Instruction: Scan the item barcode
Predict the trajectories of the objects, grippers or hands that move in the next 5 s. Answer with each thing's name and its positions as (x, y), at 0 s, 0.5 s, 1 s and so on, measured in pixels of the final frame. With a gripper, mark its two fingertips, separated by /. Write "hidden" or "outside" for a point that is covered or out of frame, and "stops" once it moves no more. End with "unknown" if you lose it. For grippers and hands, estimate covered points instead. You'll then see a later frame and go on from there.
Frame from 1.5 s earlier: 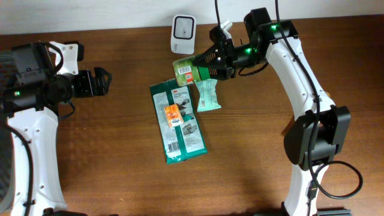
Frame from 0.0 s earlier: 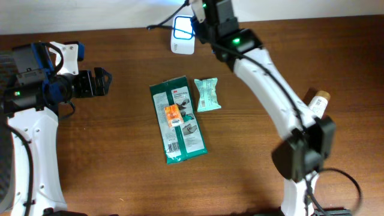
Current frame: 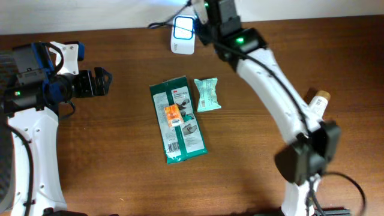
small mint-green packet: (207, 94) (207, 94) (207, 94) (207, 94) (215, 96) (215, 93) (215, 67) (203, 37) (188, 17) hidden (244, 78)
robot's right gripper: (203, 24)/(216, 15) (279, 105)/(292, 105) (232, 49)/(258, 51) (194, 85)/(194, 85) (225, 88)/(235, 91) (217, 99)/(217, 100) (226, 67)/(226, 67) (196, 1)/(196, 1) (192, 14)/(192, 14) (193, 18)/(193, 18) (260, 77)/(261, 77)

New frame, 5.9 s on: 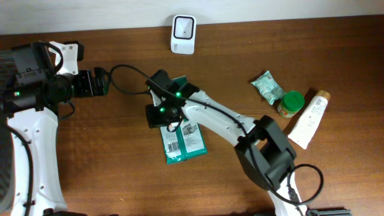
orange tissue pack: hidden (175, 99) (174, 98) (191, 78) (204, 61) hidden (186, 19) (187, 23) hidden (250, 114) (254, 114)
robot's left gripper: (81, 80)/(111, 78) (81, 80)/(111, 78) (81, 80)/(111, 78) (81, 80)/(111, 78) (81, 80)/(111, 78) (81, 80)/(111, 78) (81, 80)/(111, 78) (81, 80)/(111, 78) (81, 80)/(111, 78) (81, 80)/(111, 78) (89, 80)/(117, 79)
robot's right gripper: (149, 121)/(149, 121) (186, 95)/(187, 95) (177, 98)/(184, 99) (175, 90)/(175, 90) (208, 67)/(208, 67) (202, 30)/(202, 30) (196, 33)/(196, 33) (196, 27)/(196, 27) (203, 59)/(203, 59) (254, 120)/(261, 121) (215, 98)/(230, 99)

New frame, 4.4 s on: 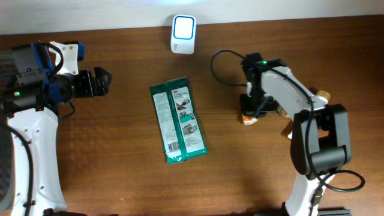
green 3M gloves package: (178, 120) (178, 120) (178, 120) (178, 120) (179, 120) (180, 120) (203, 77) (223, 49) (218, 32) (190, 23) (161, 13)
robot's left gripper: (81, 80)/(111, 78) (83, 80)/(113, 78) (142, 97)/(142, 97) (156, 106)/(156, 106) (160, 111)/(160, 111) (161, 111)/(161, 111) (139, 99)/(144, 97) (119, 107)/(144, 99) stops
robot's right gripper: (250, 118)/(252, 118) (224, 94)/(238, 96) (208, 100)/(218, 101) (203, 111)/(211, 113) (202, 116)/(211, 118) (177, 122)/(179, 122) (202, 81)/(202, 81) (221, 51)/(221, 51) (214, 25)/(214, 25) outside (168, 14)/(168, 14)

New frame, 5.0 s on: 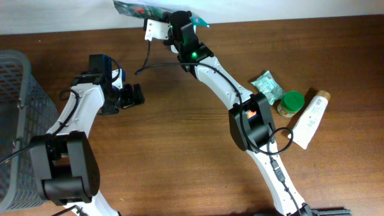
orange tissue pack: (254, 114) (254, 114) (254, 114) (248, 116) (244, 117) stops
green 3M gloves package: (161, 13) hidden (266, 62) (269, 89) (271, 104) stops
robot's left gripper: (118, 107)/(143, 99) (118, 107)/(143, 99) (118, 107)/(143, 99) (118, 107)/(143, 99) (118, 107)/(143, 99) (118, 107)/(143, 99) (118, 107)/(143, 99) (118, 107)/(143, 99) (118, 107)/(143, 99) (105, 90)/(134, 84) (91, 101)/(127, 104)
robot's right gripper: (168, 14)/(168, 14) (168, 7)/(169, 7) (261, 68)/(261, 68) (262, 106)/(282, 104) (273, 68)/(311, 65) (307, 74)/(361, 70) (277, 108)/(317, 104) (260, 132)/(292, 127) stops

